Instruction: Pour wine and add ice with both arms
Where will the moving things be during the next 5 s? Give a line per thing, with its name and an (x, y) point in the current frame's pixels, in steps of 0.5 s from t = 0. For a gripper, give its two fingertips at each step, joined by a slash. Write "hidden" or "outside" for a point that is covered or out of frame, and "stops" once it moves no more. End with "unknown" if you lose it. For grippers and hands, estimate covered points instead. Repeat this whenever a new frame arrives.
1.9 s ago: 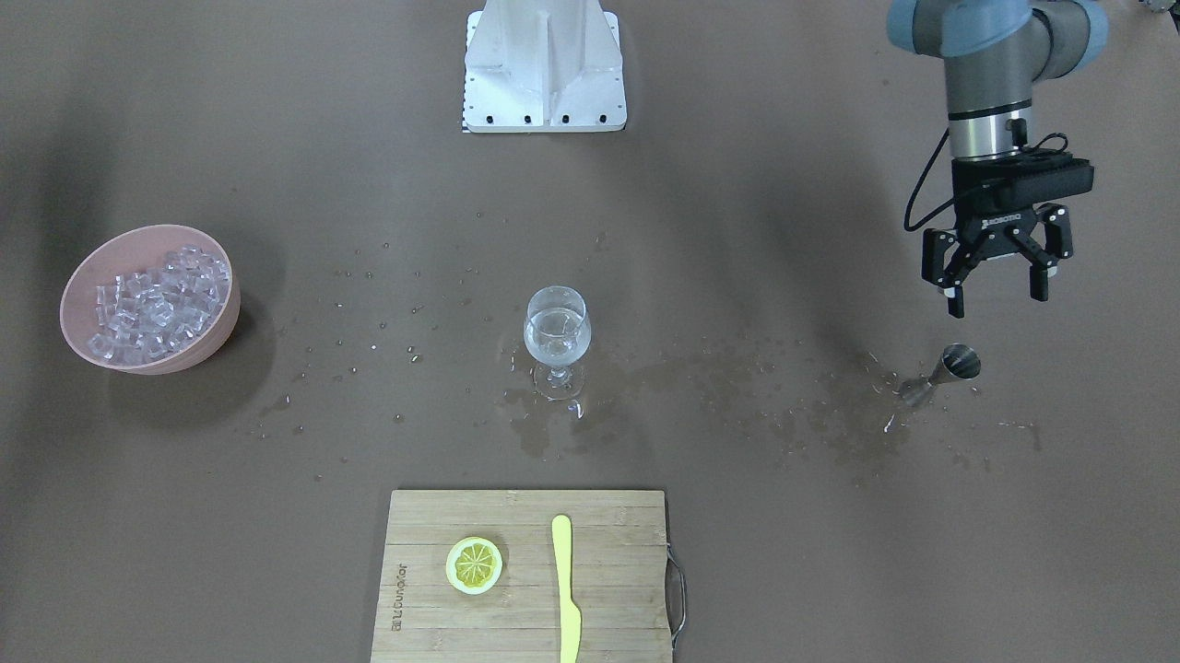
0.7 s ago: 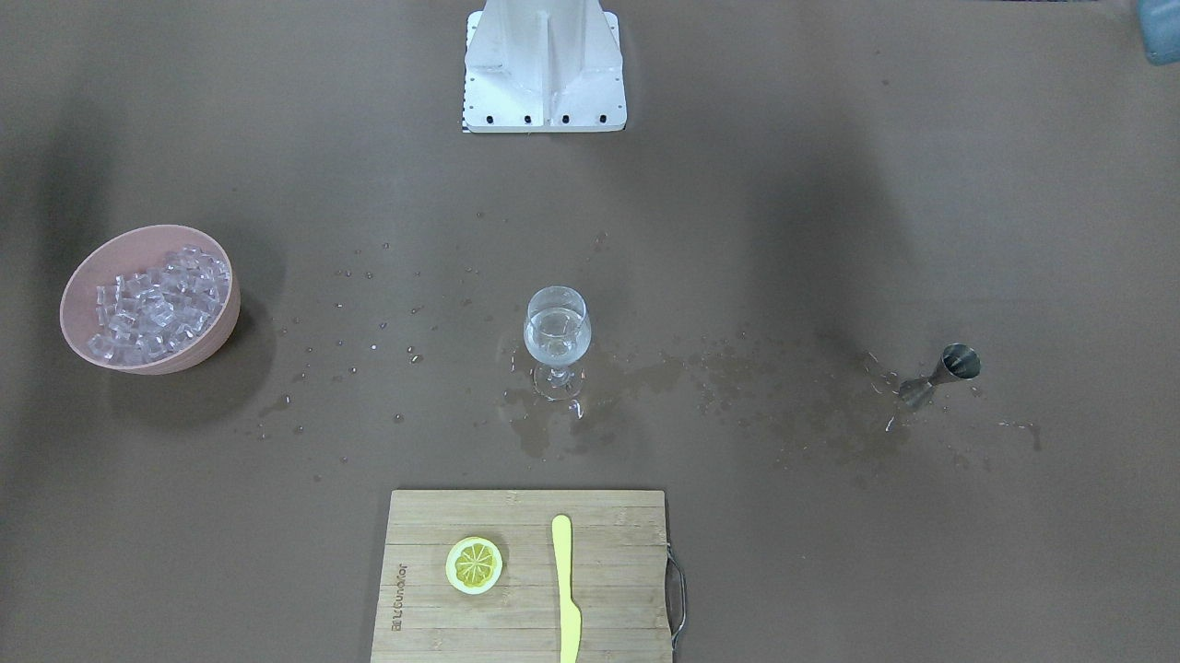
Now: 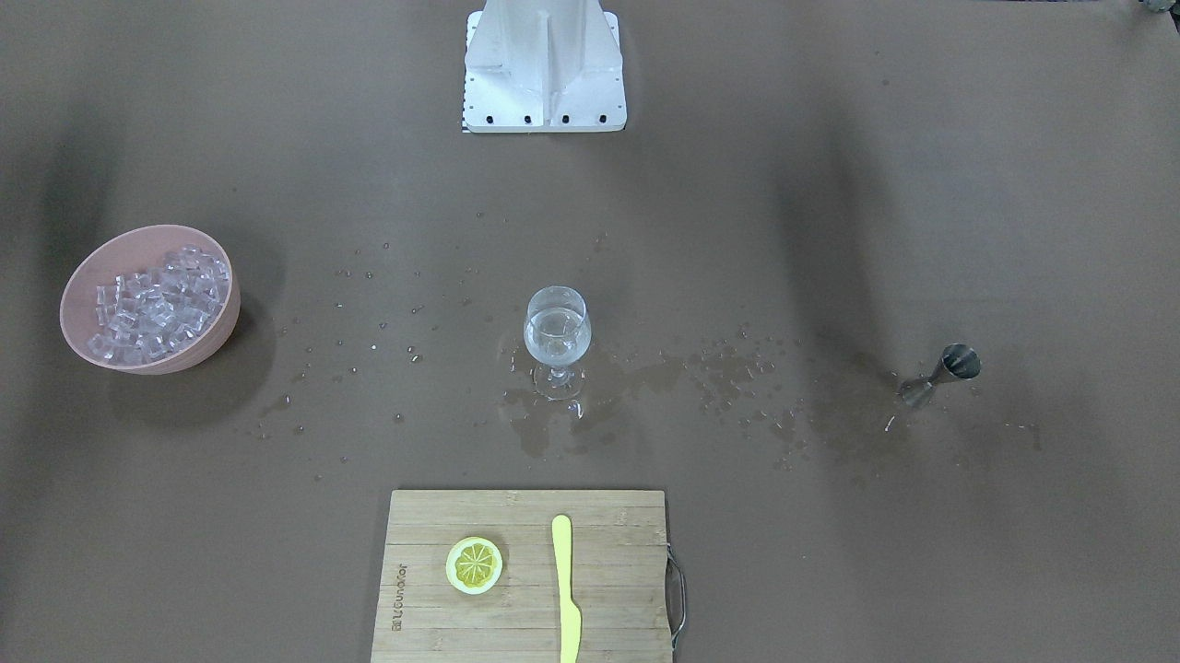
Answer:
clear ice cube: (160, 308) (160, 308) (160, 308) (160, 308) (160, 308) (160, 308) (160, 308) (166, 304) (178, 297) (191, 289) (305, 281)
robot's right gripper: outside (65, 261)/outside (178, 268)/(97, 267) (176, 301)/(105, 303) (164, 310)/(126, 311) (168, 312)/(129, 313) (177, 309)/(139, 311) (174, 310)/(138, 311) (169, 312)/(148, 312) (189, 291)/(168, 293) (353, 284)/(331, 292)

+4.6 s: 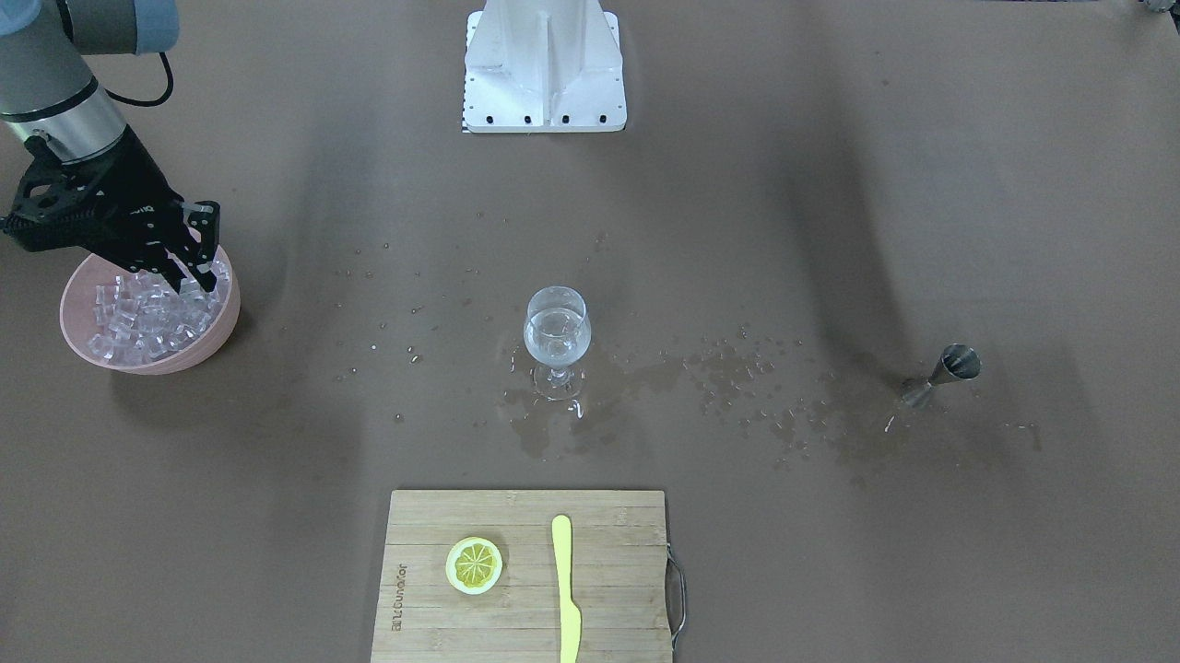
clear ice cube: (194, 287) (343, 279) (479, 271) (500, 277) (520, 283) (540, 291) (554, 303) (556, 321) (557, 331) stops
robot's right gripper: (211, 289)/(190, 293) (401, 275)/(380, 284) (495, 271)/(474, 279) (516, 276)/(494, 281) (531, 286)/(509, 289) (554, 296)/(531, 299) (556, 302)/(534, 304) (577, 296)/(523, 301) (593, 284)/(511, 293) (490, 299)/(401, 318) (250, 316)/(156, 346)

